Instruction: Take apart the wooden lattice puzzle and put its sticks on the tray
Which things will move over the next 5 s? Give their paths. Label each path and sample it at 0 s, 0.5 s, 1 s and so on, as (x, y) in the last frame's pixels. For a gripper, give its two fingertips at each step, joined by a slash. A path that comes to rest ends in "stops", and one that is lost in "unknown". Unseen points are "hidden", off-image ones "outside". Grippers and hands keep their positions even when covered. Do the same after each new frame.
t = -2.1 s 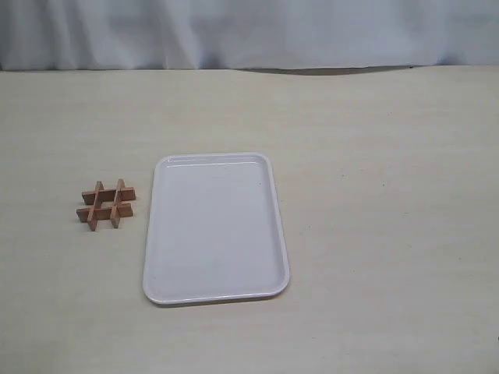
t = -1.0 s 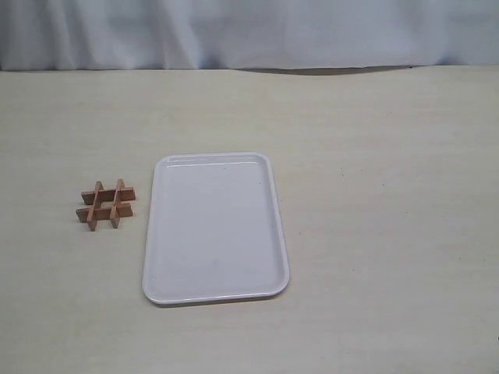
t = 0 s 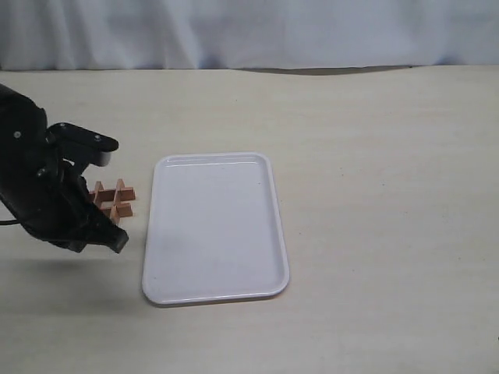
notched wooden stick: (95, 206) (95, 206) (95, 206) hidden (105, 202) (130, 199) (172, 194) (214, 189) (224, 188) (216, 188) (214, 189)
notched wooden stick: (108, 196) (108, 196) (108, 196) (109, 195) (116, 195) stops
robot's left gripper: (80, 245)/(80, 245) (76, 236)/(104, 247) (73, 234)/(104, 242) (83, 224)/(112, 230) (96, 222)/(106, 224) (91, 225)/(95, 226) (84, 188)/(88, 189) (200, 209)/(203, 211) (211, 204)/(215, 205) (132, 148)/(163, 162) (68, 201)/(101, 220)

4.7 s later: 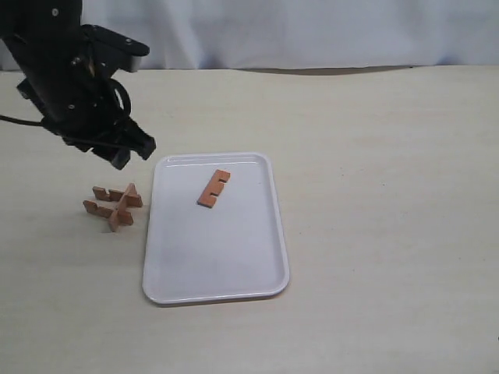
lighter notched wooden stick: (122, 207) (122, 207) (122, 206) (123, 204) (123, 204) (124, 204) (125, 204) (123, 198) (147, 182) (244, 208) (237, 209)
robot's left gripper: (89, 149)/(122, 167) (73, 218)/(106, 234) (95, 227)/(115, 235) (92, 222)/(111, 228) (93, 217)/(123, 226) (95, 217)/(126, 225) (101, 223)/(131, 230) (114, 223)/(118, 224) (144, 190)/(148, 191) (239, 227)/(242, 229) (187, 201)/(219, 216)

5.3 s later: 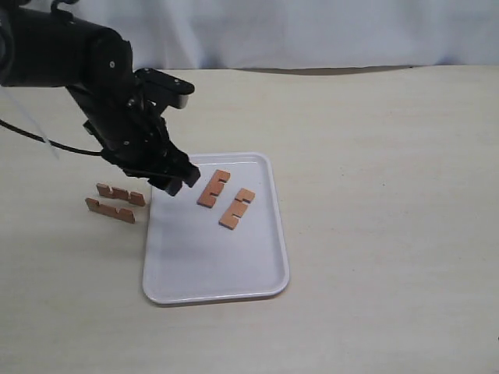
notched wooden stick: (110, 210) (110, 210) hidden hidden hidden hidden hidden hidden hidden (111, 221) (111, 221)
robot's left gripper: (145, 175)/(178, 192) (114, 199)/(133, 229) (114, 196)/(128, 230) (115, 196)/(129, 230) (108, 196)/(127, 226) (111, 199)/(128, 229) (111, 205)/(128, 236) (112, 189)/(128, 221) (114, 200)/(124, 222) (117, 207)/(123, 222) (95, 208)/(113, 232)

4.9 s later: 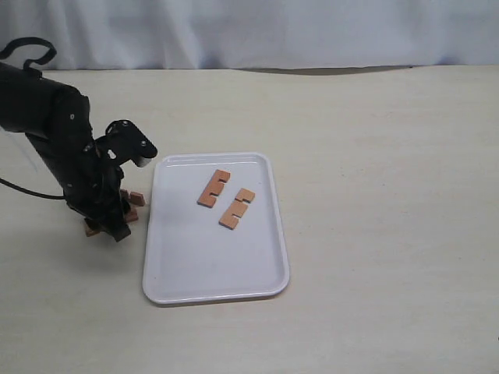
notched wooden stick: (111, 221) (111, 221) (109, 222) (106, 225) (104, 227) (104, 227) (103, 230) (118, 226) (182, 204) (201, 221) (201, 221)
robot's left gripper: (102, 208)/(119, 232) (91, 216)/(110, 237) (102, 220)/(106, 224) (99, 228)/(99, 228) (103, 189)/(103, 189) (102, 192)/(122, 206) (117, 209)/(139, 229) (119, 216)/(131, 227) (210, 180)/(224, 192) (203, 172)/(234, 198) (111, 131)/(136, 162)

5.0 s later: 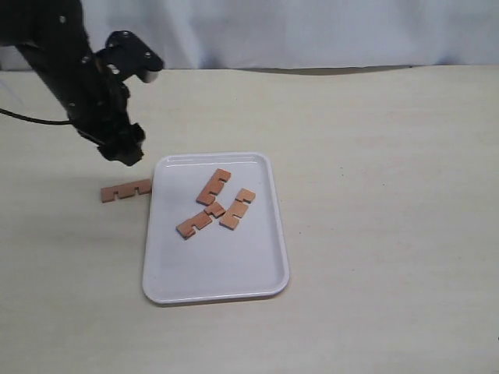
notched wooden stick: (201, 221) (201, 221) (201, 221) (201, 221) (201, 221) (200, 220) (199, 218) (194, 215) stops
notched wooden stick: (126, 191) (126, 191) (126, 191) (119, 189) (165, 152) (207, 183) (228, 222) stops
robot's left gripper: (111, 131)/(136, 162) (93, 171)/(107, 200) (101, 180)/(113, 209) (98, 186)/(104, 200) (116, 129)/(128, 144) (203, 202)/(216, 218) (198, 217)/(231, 242) (152, 178)/(152, 178) outside outside outside

